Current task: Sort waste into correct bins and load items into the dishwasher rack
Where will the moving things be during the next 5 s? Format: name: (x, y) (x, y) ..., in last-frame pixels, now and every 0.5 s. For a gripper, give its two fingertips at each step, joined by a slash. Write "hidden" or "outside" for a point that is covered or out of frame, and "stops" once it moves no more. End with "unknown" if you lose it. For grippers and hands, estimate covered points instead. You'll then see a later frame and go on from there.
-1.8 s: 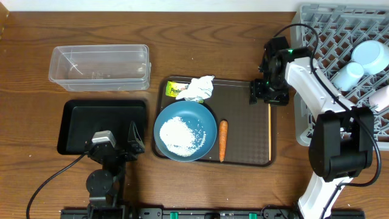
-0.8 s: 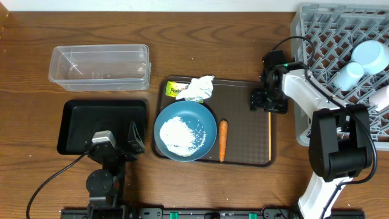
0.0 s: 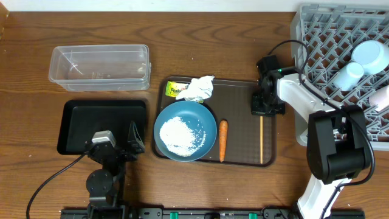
wooden chopstick: (261, 128) (275, 86) hidden hidden hidden hidden hidden hidden hidden hidden hidden
left gripper: (92, 123)/(132, 122) (92, 123)/(132, 122) (92, 123)/(132, 122) (92, 123)/(132, 122) (92, 123)/(132, 122) (92, 123)/(132, 122) (92, 123)/(132, 122) (92, 123)/(132, 122) (94, 122)/(134, 121) (104, 120)/(142, 121) (119, 116)/(157, 121)
right gripper: (259, 112)/(264, 112) (275, 66)/(280, 67) (288, 59)/(298, 63) (301, 52)/(317, 59) (301, 53)/(323, 62) (249, 88)/(281, 91) (235, 95)/(271, 97) (268, 78)/(303, 86) (314, 65)/(344, 79) (324, 67)/(351, 82) (324, 67)/(351, 82)

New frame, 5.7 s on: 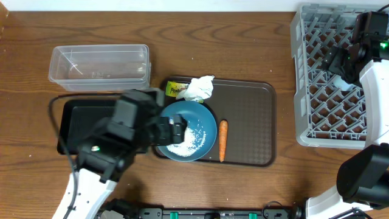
left gripper: (141, 111)/(177, 122) (170, 116)/(201, 127) (191, 122)/(215, 136) (202, 124)/(221, 139) (205, 126)/(223, 138) (205, 127)/(223, 137) (206, 127)/(222, 136) (209, 129)/(219, 134) (211, 130)/(216, 132) (209, 130)/(213, 132) (208, 130)/(213, 131)

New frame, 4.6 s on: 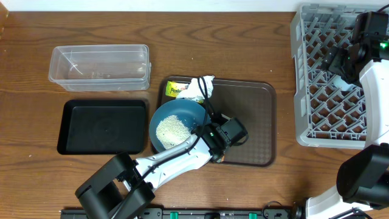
blue bowl: (181, 129) (181, 129) (176, 122) (166, 115) (149, 110) (136, 108) (128, 104) (123, 101) (112, 102) (110, 103) (108, 104)
white rice: (176, 134) (176, 134) (171, 128) (162, 121) hidden (137, 121) (127, 118) (121, 115) (109, 125) (108, 127) (108, 130)
left gripper: (208, 130)/(213, 131) (208, 130)/(213, 131) (203, 123)/(207, 125) (193, 115)/(197, 117) (172, 104)/(176, 106) (154, 98)/(158, 98) (141, 92)/(145, 92) (130, 91)/(134, 88) (114, 91)/(117, 89) (108, 93)/(111, 90) (102, 95)/(105, 92)

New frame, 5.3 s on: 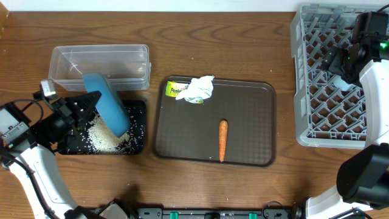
blue bowl: (106, 105) (97, 107) (90, 106) (92, 110) (92, 109) (99, 110) (113, 113) (132, 114) (157, 119) (179, 125) (185, 128)
left gripper: (98, 96)/(101, 92) (86, 97)/(89, 94) (81, 97)/(84, 94) (82, 99)/(85, 96) (82, 98)/(84, 95) (97, 100)/(100, 97) (123, 104)/(127, 102) (154, 112)/(158, 112) (186, 122)/(190, 124) (207, 131)/(211, 132) (211, 133)/(215, 135)

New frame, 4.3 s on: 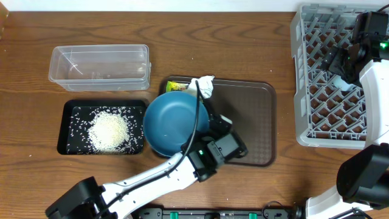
blue bowl: (176, 124) (182, 127) (188, 129) (188, 128) (188, 128) (187, 126) (184, 124) stops
orange carrot: hidden hidden hidden hidden (223, 141) (223, 141) hidden hidden hidden hidden (103, 125)
left gripper: (205, 130)/(210, 131) (209, 132)/(214, 134) (212, 133)/(218, 136) (213, 133)/(228, 140) (216, 134)/(235, 144) (216, 135)/(233, 144) (220, 135)/(231, 141) (223, 135)/(231, 139) (226, 135)/(234, 138) (186, 124)/(194, 128) (126, 124)/(131, 122)

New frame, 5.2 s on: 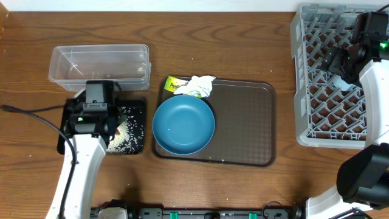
blue bowl: (184, 125) (184, 125) (184, 125) (184, 125) (184, 125) (184, 125) (184, 125) (184, 125) (184, 125) (194, 128) (218, 131)
orange carrot: (103, 125) (106, 126) (108, 127) (110, 126) stops
left gripper: (101, 128)/(106, 122) (105, 130)/(109, 123) (106, 131)/(111, 123) (105, 133)/(113, 120) (114, 131)/(126, 120) (139, 124)/(155, 124) (163, 117)/(184, 128) (175, 117)/(195, 128) (184, 119)/(201, 127) (205, 126)/(216, 133) (238, 131)/(245, 141)

